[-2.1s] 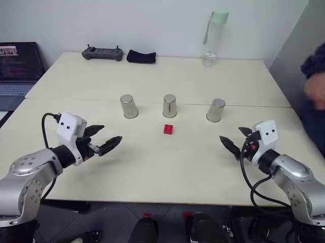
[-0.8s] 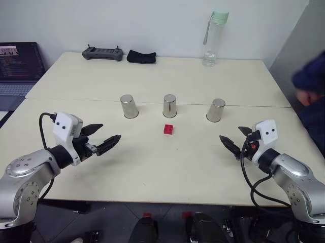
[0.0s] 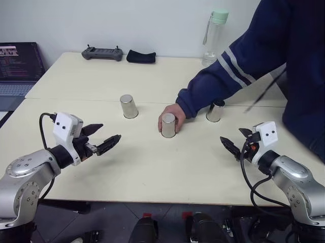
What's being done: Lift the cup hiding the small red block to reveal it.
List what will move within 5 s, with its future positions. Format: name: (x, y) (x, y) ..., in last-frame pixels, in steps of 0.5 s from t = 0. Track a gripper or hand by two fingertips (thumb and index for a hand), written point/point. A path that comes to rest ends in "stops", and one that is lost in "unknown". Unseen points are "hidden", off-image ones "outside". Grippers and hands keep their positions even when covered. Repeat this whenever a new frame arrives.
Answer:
steel cup: (169, 126) (149, 100) (119, 98) (122, 102) (127, 104) (127, 104) (127, 104) (127, 104) (127, 104) (134, 102) (141, 100)
steel cup: (129, 106) (129, 106) (131, 106) (150, 106) (168, 106) stops
left gripper: (103, 125)/(121, 135) (103, 124)/(121, 135) (103, 126)/(121, 136) (102, 124)/(121, 135) (102, 123)/(120, 134) (92, 117)/(112, 125) (83, 109)/(105, 113) (101, 105)/(121, 107) (112, 102)/(131, 104) (116, 102)/(130, 104) (121, 103)/(128, 103)
right gripper: (220, 137)/(239, 128) (220, 137)/(239, 128) (220, 137)/(239, 128) (220, 136)/(239, 128) (219, 136)/(238, 128) (214, 135)/(232, 126) (204, 134)/(220, 123) (191, 130)/(206, 115) (191, 130)/(207, 114) (193, 130)/(209, 116) (194, 130)/(210, 117)
hand on the left: (177, 131)/(160, 131) (156, 106)/(145, 99) (129, 99)/(117, 90) (132, 107)/(118, 95) (206, 94)/(191, 91) outside outside outside outside outside outside
hand on the right: outside outside (198, 58)/(190, 58) (146, 99)/(140, 105) (166, 98)/(160, 104) outside outside outside outside outside outside

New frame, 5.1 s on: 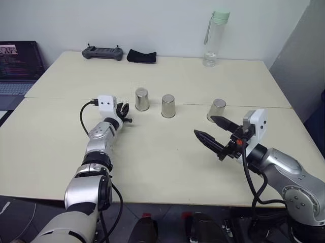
steel cup: (142, 99) (140, 99) (141, 100) (140, 100) (140, 100) (140, 100) (139, 98) (139, 85) (123, 102) (113, 113) (113, 113)
left gripper: (122, 103)/(128, 103) (123, 102)/(129, 102) (126, 103)/(139, 106) (129, 98)/(148, 102) (131, 95)/(148, 98) (132, 95)/(146, 97) (132, 93)/(145, 95) (131, 80)/(145, 82) (114, 96)/(128, 98) (104, 109)/(120, 111) (100, 118)/(120, 120)
right gripper: (194, 130)/(210, 117) (194, 129)/(211, 116) (194, 130)/(211, 116) (196, 129)/(213, 117) (197, 130)/(215, 118) (198, 130)/(216, 119) (198, 130)/(216, 119) (198, 130)/(216, 119) (196, 131)/(215, 119) (196, 132)/(214, 119) (198, 133)/(216, 121)

